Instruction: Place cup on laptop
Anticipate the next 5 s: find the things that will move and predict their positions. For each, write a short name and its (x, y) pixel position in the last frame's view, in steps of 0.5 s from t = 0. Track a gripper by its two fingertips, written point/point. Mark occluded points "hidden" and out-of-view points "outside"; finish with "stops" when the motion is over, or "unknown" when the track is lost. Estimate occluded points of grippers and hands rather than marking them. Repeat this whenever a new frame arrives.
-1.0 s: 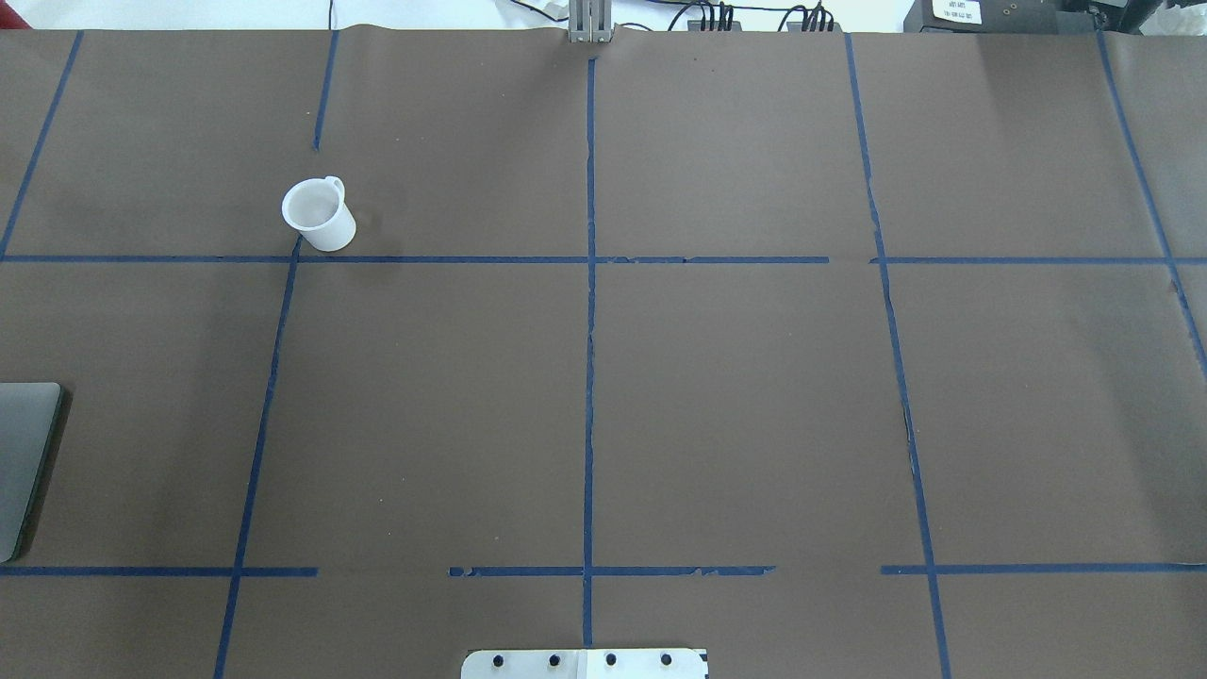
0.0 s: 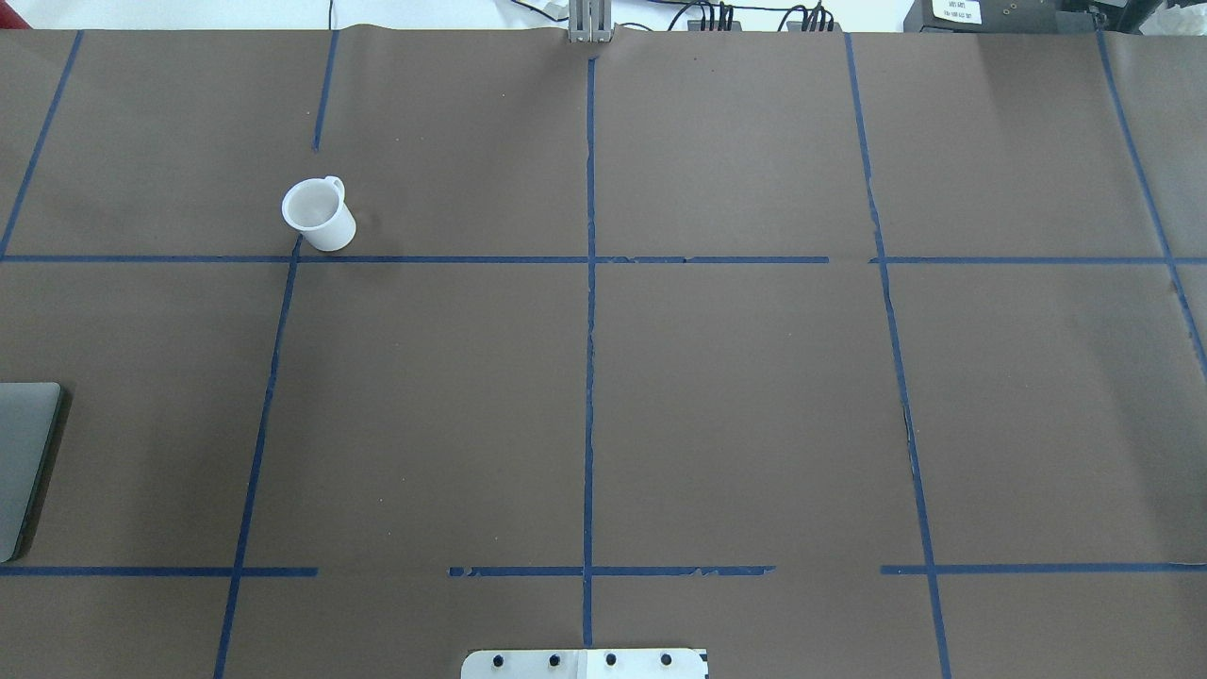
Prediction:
white cup: (321, 213) (321, 213) (321, 213) (321, 213) (321, 213) (321, 213) (320, 212) (313, 203) (276, 195) (147, 284) (18, 374)
robot gripper: outside (51, 158)/(0, 147) (217, 148)/(147, 137) (298, 127)/(230, 115) (330, 153)/(265, 142) (345, 174)/(282, 163) (355, 190)/(295, 179) (339, 178)/(310, 173) (311, 157)/(300, 155) outside outside

